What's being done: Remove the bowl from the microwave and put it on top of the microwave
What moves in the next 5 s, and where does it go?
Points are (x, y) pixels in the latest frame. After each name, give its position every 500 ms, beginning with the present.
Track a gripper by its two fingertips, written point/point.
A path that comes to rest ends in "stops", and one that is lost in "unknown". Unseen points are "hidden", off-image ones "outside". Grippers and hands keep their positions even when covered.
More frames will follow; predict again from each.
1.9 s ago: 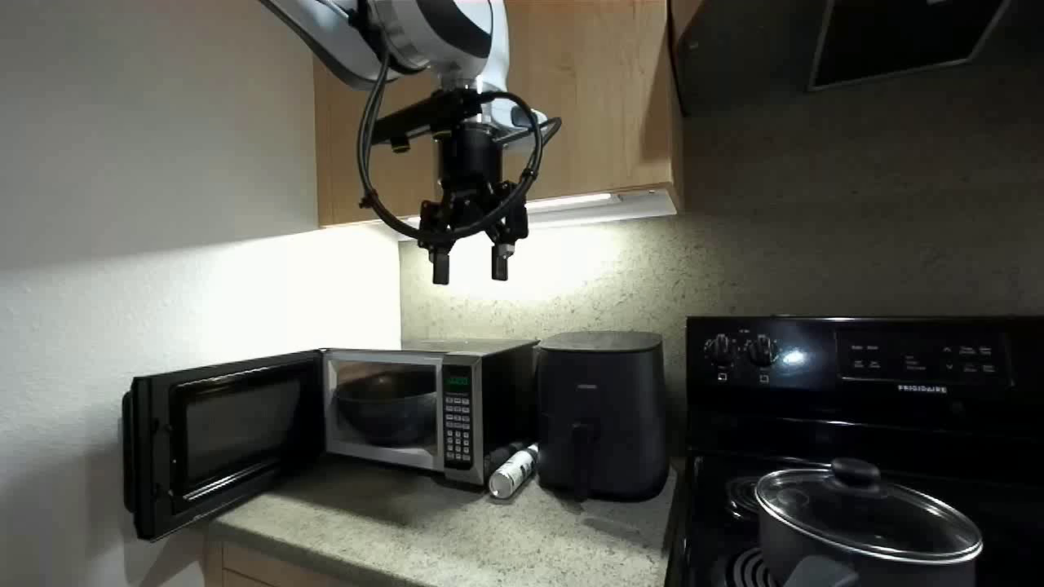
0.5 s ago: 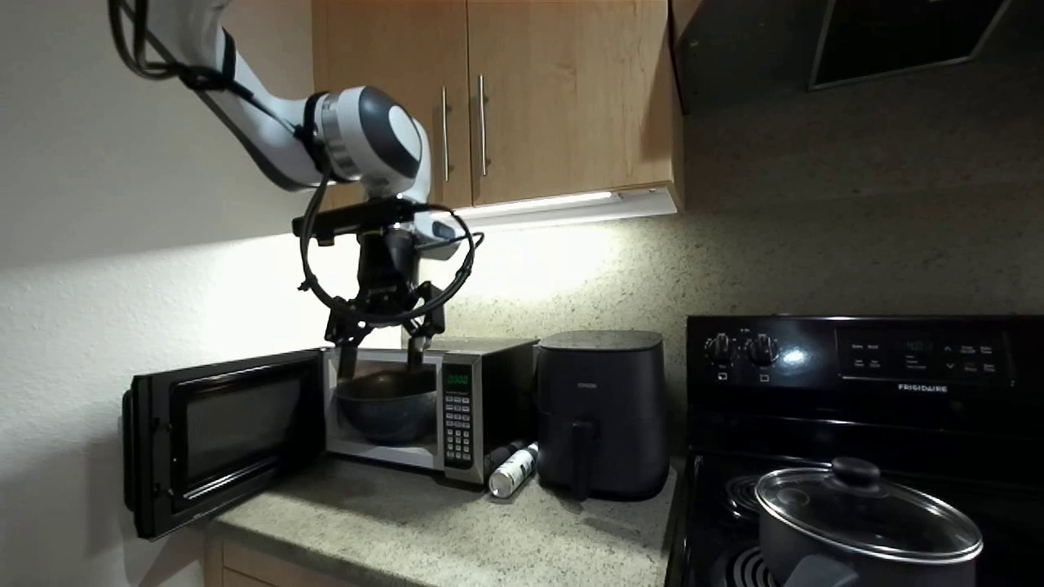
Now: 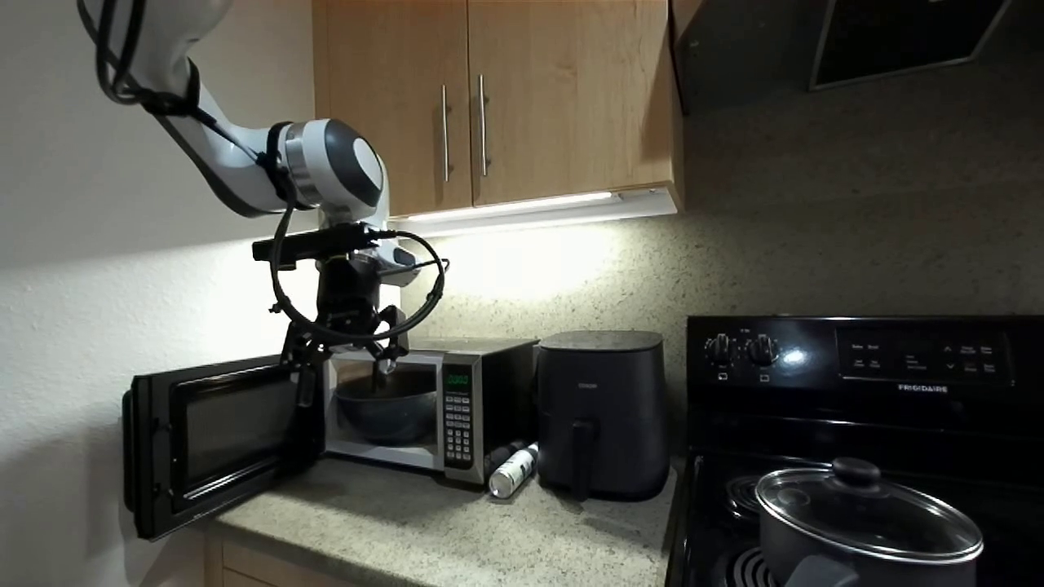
gripper: (378, 396)/(310, 407) (334, 423)/(273, 416) (319, 454)/(274, 435) (298, 444)/(265, 415) (293, 458)/(277, 422) (301, 442)/(295, 404) (335, 436)/(341, 398) (351, 426)/(356, 389) (368, 425)/(374, 388) (371, 452)/(378, 423) (375, 443)/(378, 433)

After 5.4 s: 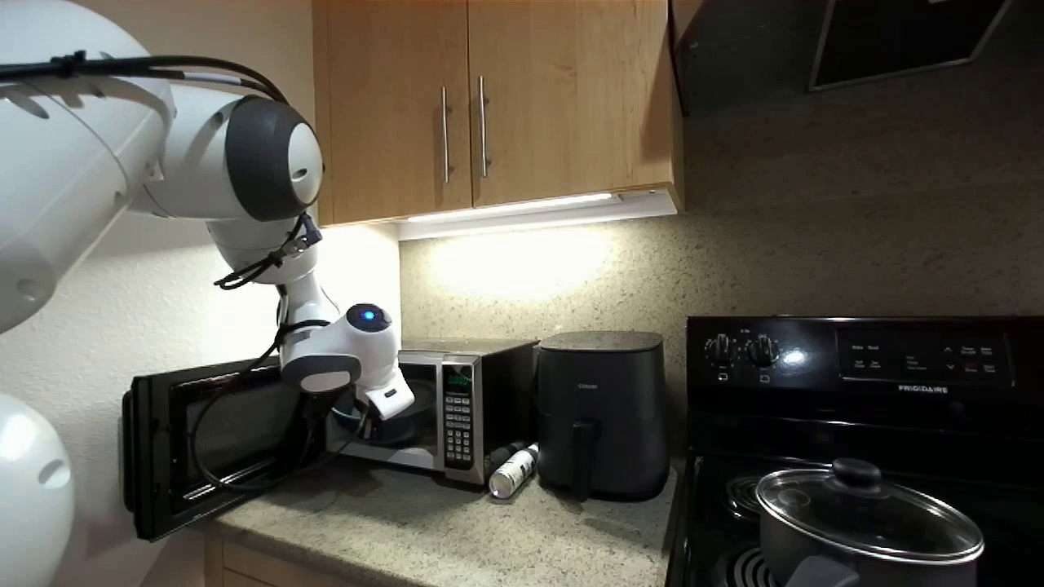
dark blue bowl: (385, 409) (370, 419) (354, 430) (358, 410) (357, 409) (350, 438) (343, 466) (332, 413) (335, 354) (362, 319) (383, 318)
gripper: (375, 436)/(375, 433) (353, 442)/(354, 439) (345, 446)/(346, 444) (349, 408)/(350, 405) (344, 434)/(345, 431) (345, 461)/(346, 458) (333, 468)/(334, 466) (309, 425)/(310, 422) (327, 375)/(327, 372) (366, 351)/(366, 348) (369, 360)/(369, 357)

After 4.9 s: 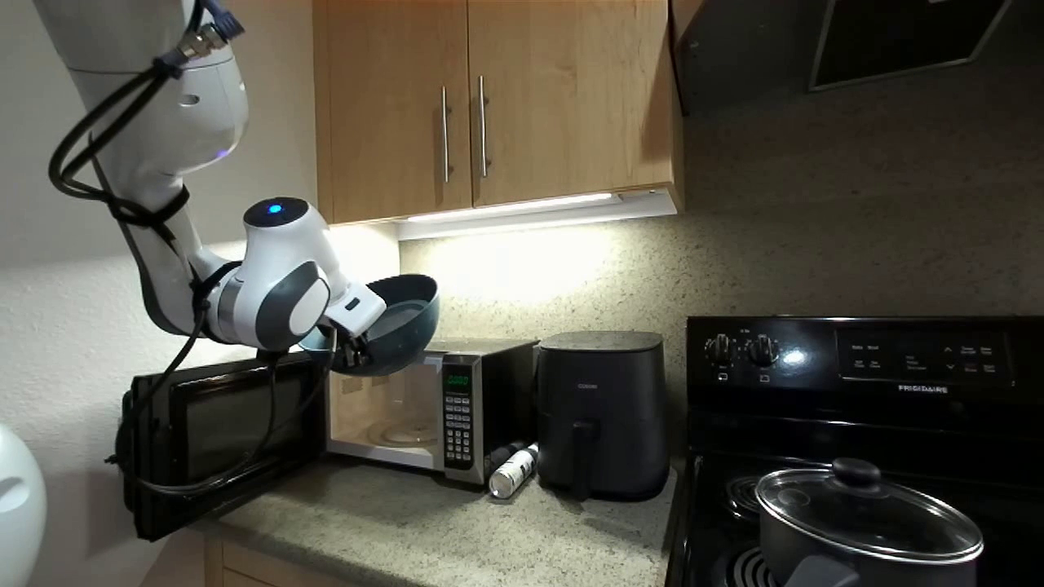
dark blue bowl: (372, 324) (413, 299) (429, 303) (439, 309) (439, 311) (435, 314) stops
gripper: (367, 364)/(367, 360) (400, 331)/(401, 328) (428, 322)/(429, 319) (412, 330)/(414, 328) (415, 330)/(417, 327) (408, 323)/(414, 311) (415, 322)/(427, 292) (387, 300)/(396, 263) (347, 296)/(353, 259) (289, 359)/(294, 320) (280, 372)/(284, 334)

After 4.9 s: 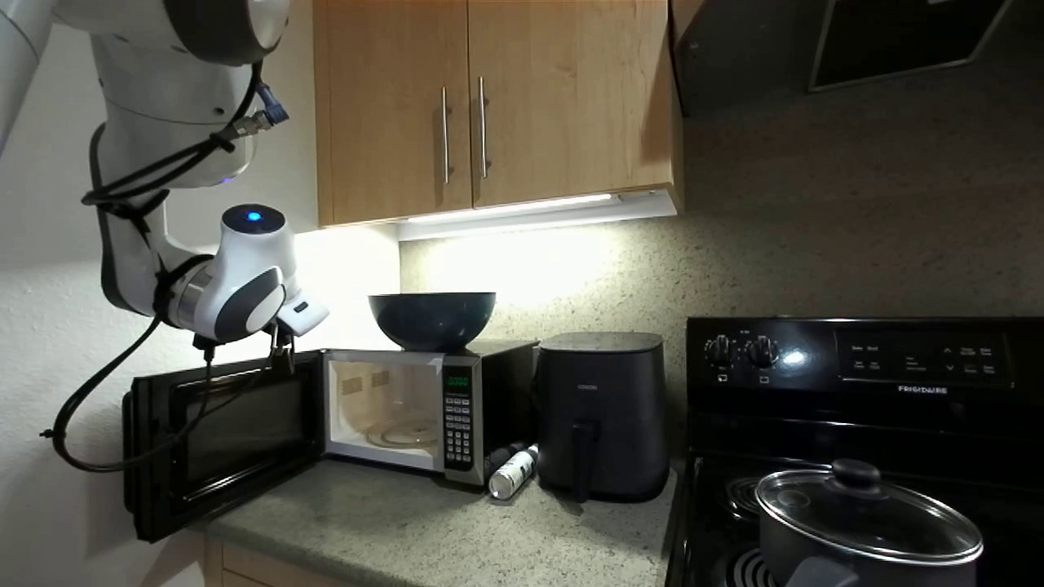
gripper: (288, 372)/(291, 333) (233, 384)/(242, 347) (213, 402)/(220, 366) (212, 402)/(211, 365) (187, 387)/(185, 347) (219, 401)/(215, 364) (318, 377)/(306, 344) (370, 351)/(355, 319) (330, 360)/(315, 327) (285, 373)/(272, 339) (232, 392)/(220, 357)

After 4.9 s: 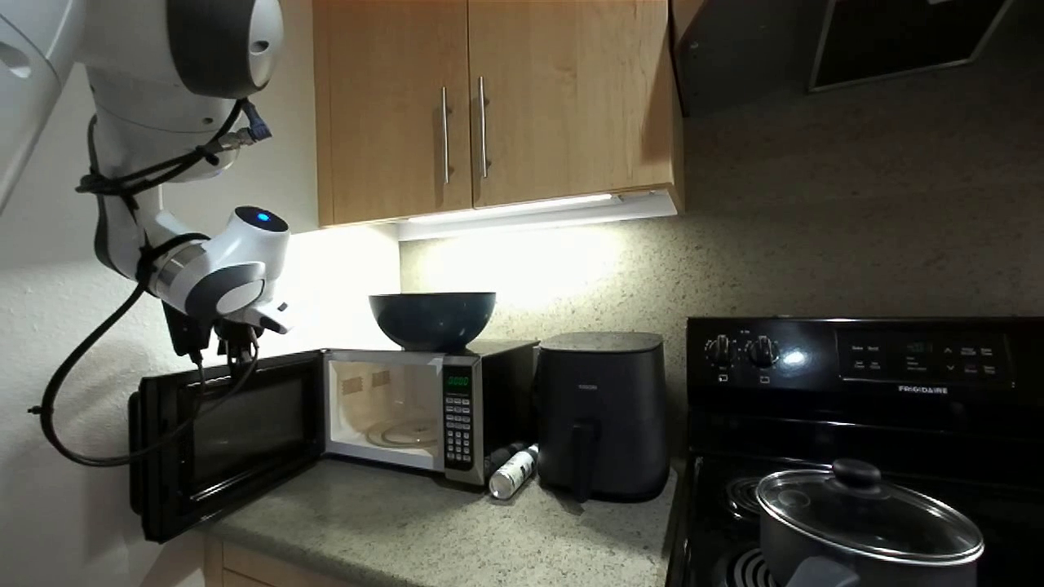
black microwave door: (230, 439) (235, 440) (241, 440) (238, 440) (237, 440) (256, 440) (272, 440) (271, 440) (255, 440) (242, 440) (241, 440)
gripper: (236, 389)/(225, 355) (247, 398)/(236, 365) (261, 397)/(248, 363) (249, 396)/(236, 362) (230, 397)/(216, 363) (266, 407)/(251, 376) (298, 385)/(285, 354) (324, 343)/(313, 309) (286, 288)/(270, 253) (282, 289)/(266, 254) (318, 308)/(299, 278)

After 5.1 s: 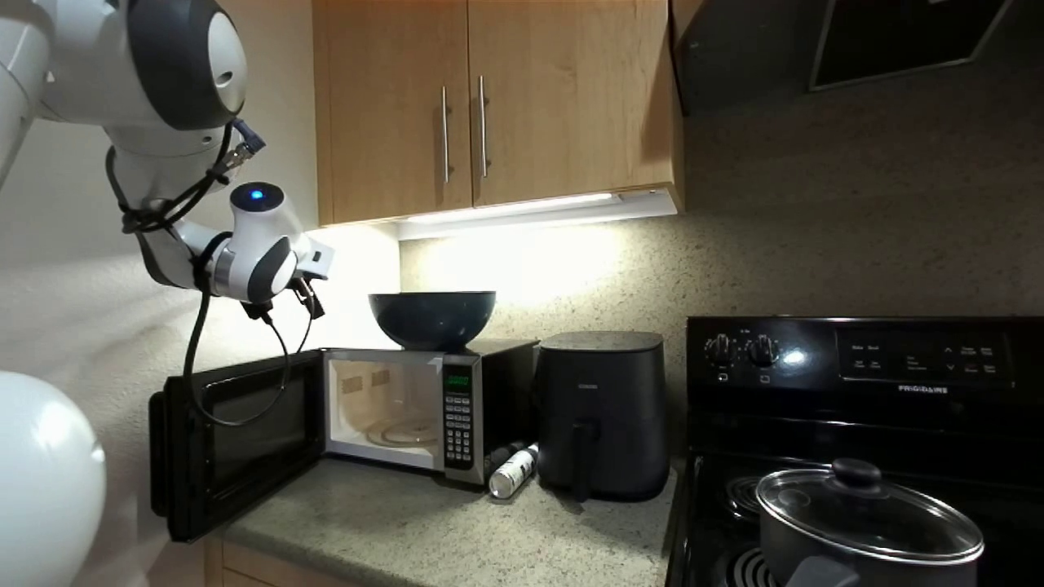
black microwave door: (241, 440) (241, 440) (241, 440) (241, 440) (241, 440) (241, 440) (240, 440) (239, 440) (245, 440) (257, 440) (264, 440)
gripper: (315, 317)/(296, 288) (287, 352)/(268, 326) (275, 351)/(257, 324) (266, 352)/(250, 326) (264, 370)/(252, 349) (256, 373)/(248, 356) (253, 378)/(243, 363) (249, 379)/(231, 361) (255, 392)/(236, 376) (282, 387)/(263, 372) (325, 361)/(309, 343)

